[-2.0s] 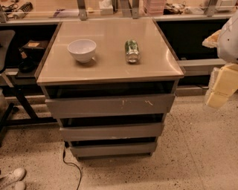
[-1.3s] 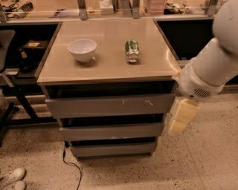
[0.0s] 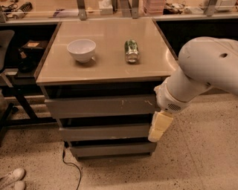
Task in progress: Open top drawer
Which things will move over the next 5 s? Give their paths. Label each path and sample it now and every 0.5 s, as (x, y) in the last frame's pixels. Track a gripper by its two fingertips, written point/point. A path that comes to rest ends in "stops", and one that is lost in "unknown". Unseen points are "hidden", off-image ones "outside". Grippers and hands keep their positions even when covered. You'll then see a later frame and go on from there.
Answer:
gray top drawer: (110, 100) (110, 100) (110, 100) (110, 100) (110, 100) (110, 100) (110, 100) (110, 101) (110, 105) (110, 111) (110, 112)
robot gripper with yellow fingers: (155, 90)/(152, 140) (148, 90)/(144, 137) (143, 91)/(139, 134) (139, 91)/(135, 131) (137, 92)/(133, 129) (136, 93)/(132, 128) (135, 95)/(131, 129) (135, 98)/(131, 133) (141, 103)/(136, 141) (150, 109)/(143, 152) (149, 112)/(142, 155)

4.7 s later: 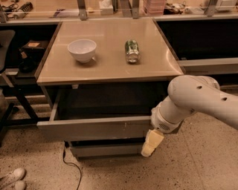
gray top drawer: (110, 112) (110, 112) (110, 113) (111, 114) (111, 118) (111, 121) stops
robot gripper with yellow fingers: (152, 111)/(145, 155) (147, 112)/(140, 155) (145, 114)/(139, 156) (150, 118)/(145, 162) (166, 129)/(164, 179) (175, 135)/(174, 188) (170, 128)/(169, 181) (161, 122)/(159, 171) (155, 125)/(152, 171) (155, 127)/(152, 174) (155, 130)/(153, 177)

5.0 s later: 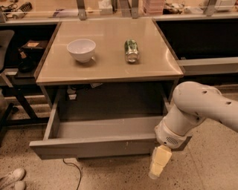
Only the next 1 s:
robot gripper with yellow fingers: (155, 130)/(153, 177) (158, 134)/(157, 183) (161, 137)/(161, 189)

